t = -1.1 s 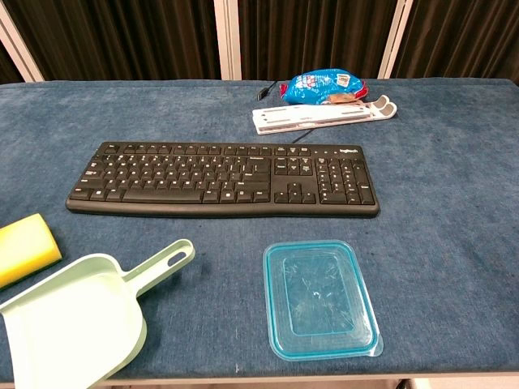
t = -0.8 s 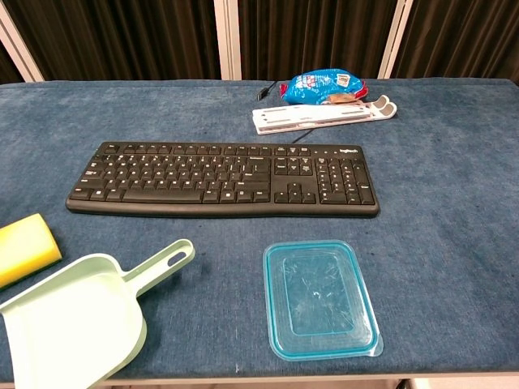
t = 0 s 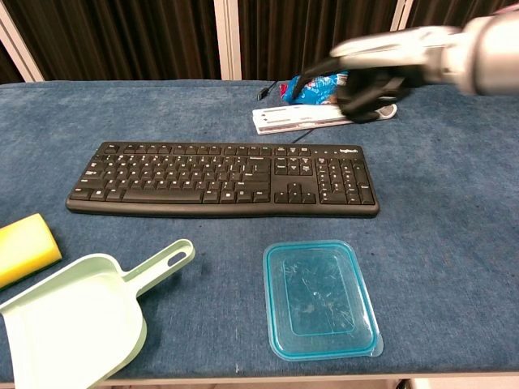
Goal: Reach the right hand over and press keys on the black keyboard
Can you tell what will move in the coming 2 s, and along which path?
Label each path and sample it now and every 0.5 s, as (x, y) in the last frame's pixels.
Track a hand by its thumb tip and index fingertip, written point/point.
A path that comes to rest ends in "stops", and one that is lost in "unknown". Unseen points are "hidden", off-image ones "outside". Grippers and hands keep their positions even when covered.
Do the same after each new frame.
black and white robot hand: (342, 110)/(294, 98) (241, 135)/(221, 143) (225, 151)/(216, 157) (233, 138)/(223, 141) (275, 79)/(254, 72)

